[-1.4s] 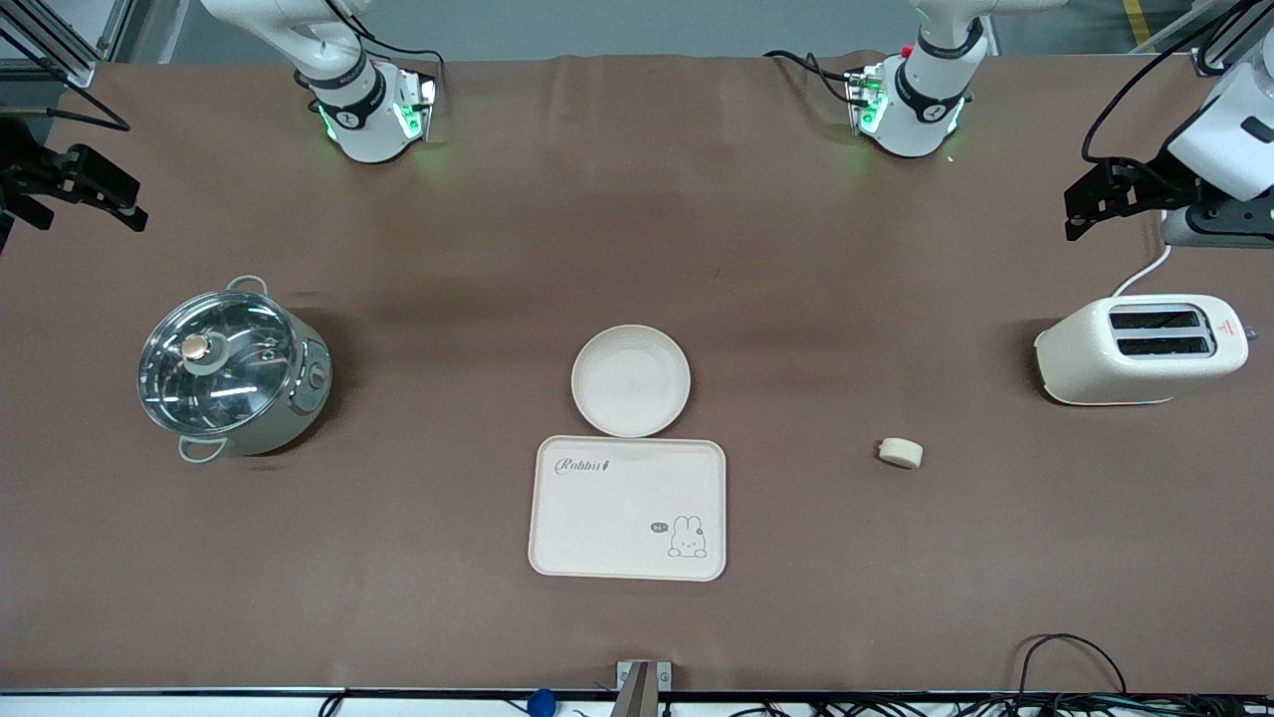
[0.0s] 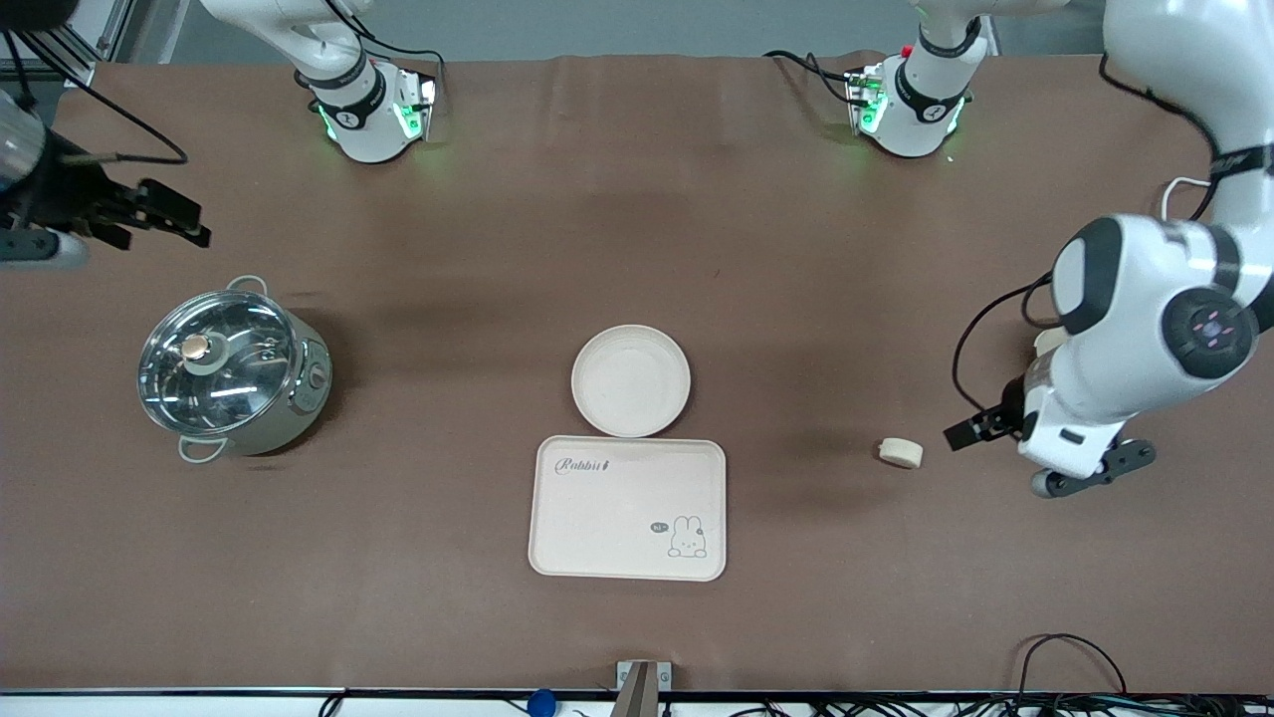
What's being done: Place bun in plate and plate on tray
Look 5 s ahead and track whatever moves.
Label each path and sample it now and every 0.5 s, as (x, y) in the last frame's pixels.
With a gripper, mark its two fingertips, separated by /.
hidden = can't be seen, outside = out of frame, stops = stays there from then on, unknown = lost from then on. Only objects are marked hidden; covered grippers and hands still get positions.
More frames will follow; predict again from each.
small white bun: (900, 452) (900, 452) (900, 452) (892, 454) (804, 426) hidden hidden (655, 382) (644, 418) (639, 468) (647, 492)
round cream plate: (631, 380) (631, 380) (631, 380) (631, 380) (631, 380) (631, 380) (631, 380) (634, 384) (626, 421) (619, 470) (628, 494)
robot's left gripper: (953, 441)/(1011, 418) (912, 480)/(952, 446) (892, 473)/(924, 442) (879, 463)/(895, 447) (788, 432)/(798, 419) (688, 387)/(698, 373) (642, 380)/(653, 363) (641, 408)/(671, 367) (771, 421)/(824, 384) (964, 385)/(1038, 364) (1055, 306)/(1144, 298)
robot's right gripper: (137, 246)/(209, 243) (279, 309)/(337, 304) (480, 336)/(531, 330) (549, 346)/(595, 345) (559, 360)/(601, 363) (567, 365)/(597, 367) (574, 367)/(590, 368) (582, 368)/(585, 368) (573, 410)/(575, 410) (565, 453)/(567, 454) (568, 474)/(579, 478)

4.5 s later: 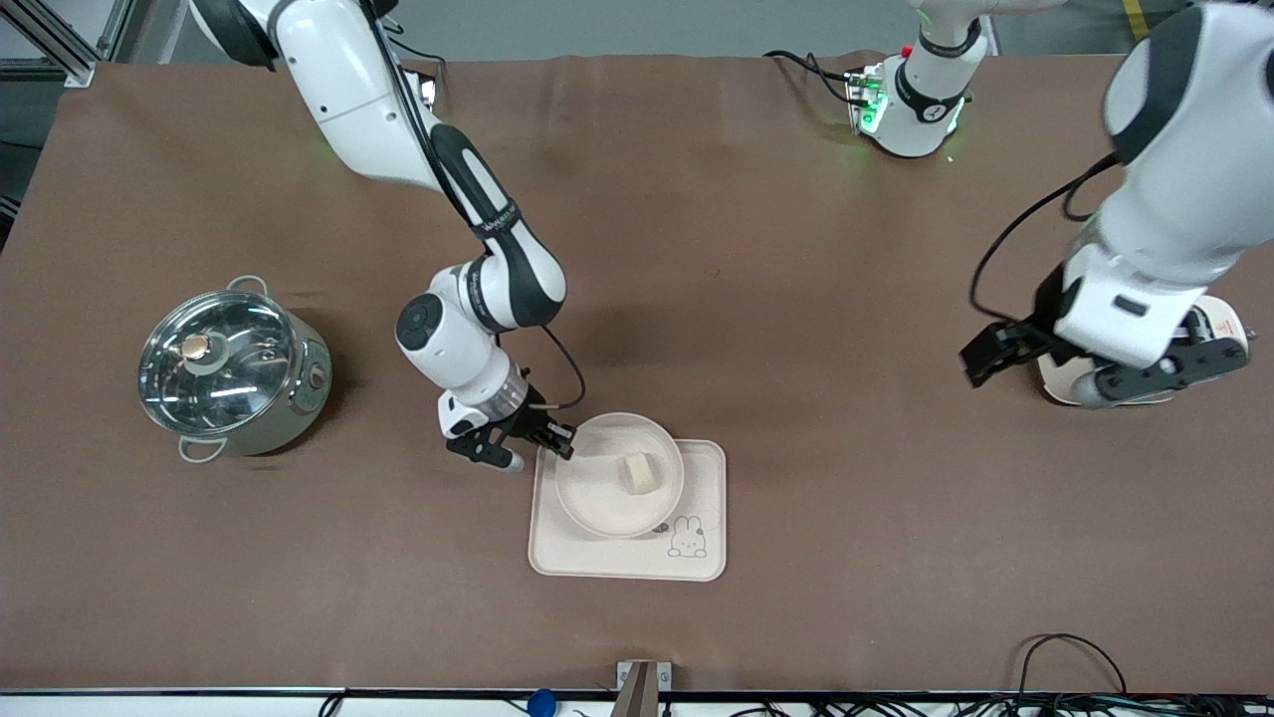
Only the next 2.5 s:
small white bun: (639, 472) (648, 494) stops
round cream plate: (619, 474) (628, 496) stops
robot's left gripper: (976, 378)/(1052, 359) (1056, 299)/(1145, 291) (1049, 233)/(1138, 228) (1038, 229)/(1123, 229) (1043, 243)/(1130, 242) (1052, 260)/(1139, 259)
robot's right gripper: (567, 456)/(569, 456) (566, 474)/(580, 479) (469, 459)/(513, 470) (234, 374)/(292, 374) (95, 293)/(168, 293) (77, 257)/(155, 259)

